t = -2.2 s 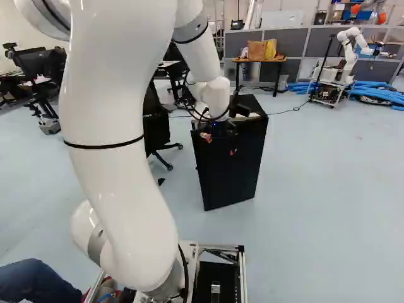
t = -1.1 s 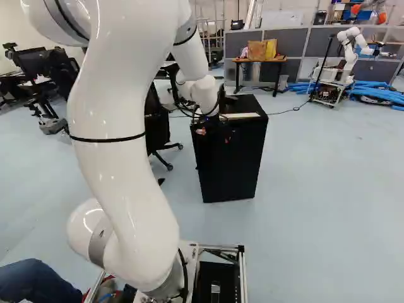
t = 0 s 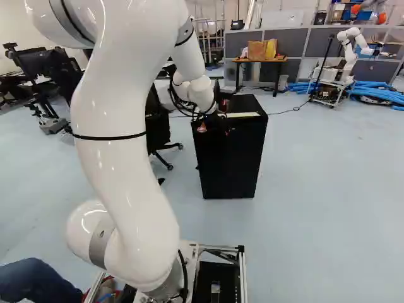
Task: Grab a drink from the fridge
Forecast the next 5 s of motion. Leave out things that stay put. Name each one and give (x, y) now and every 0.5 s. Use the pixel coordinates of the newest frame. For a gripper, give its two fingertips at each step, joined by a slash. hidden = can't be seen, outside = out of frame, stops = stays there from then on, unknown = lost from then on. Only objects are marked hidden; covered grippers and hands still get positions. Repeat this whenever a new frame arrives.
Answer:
robot gripper: (210, 131)/(227, 133) (210, 131)/(228, 133) (211, 128)/(229, 132) (212, 122)/(230, 126) (213, 114)/(231, 118) (213, 108)/(232, 110) (213, 101)/(233, 102) (213, 98)/(232, 100) (213, 96)/(232, 98) (213, 94)/(233, 95) (214, 94)/(235, 94)

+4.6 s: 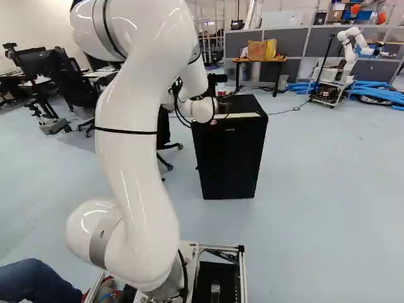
red drink can: (222, 98) (222, 98) (222, 98) hidden hidden hidden hidden hidden hidden hidden (222, 88)
robot gripper: (213, 94)/(234, 95) (214, 93)/(235, 94) (214, 95)/(235, 95) (214, 95)/(235, 95) (214, 96)/(235, 96) (216, 97)/(230, 97) (218, 97)/(227, 97) (218, 92)/(227, 92) (218, 89)/(227, 89) stops

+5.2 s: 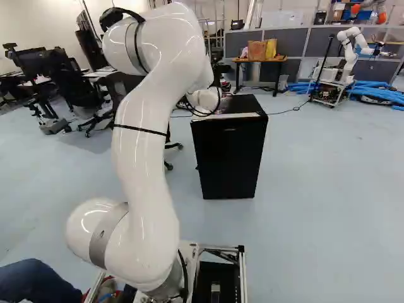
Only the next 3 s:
red drink can: (222, 88) (220, 90) (210, 96) (201, 103) (195, 114) (189, 125) (186, 132)
robot gripper: (218, 86)/(227, 86) (215, 88)/(225, 88) (205, 94)/(216, 94) (196, 101)/(208, 101) (189, 113)/(202, 112) (183, 124)/(197, 123) (179, 131)/(193, 130)

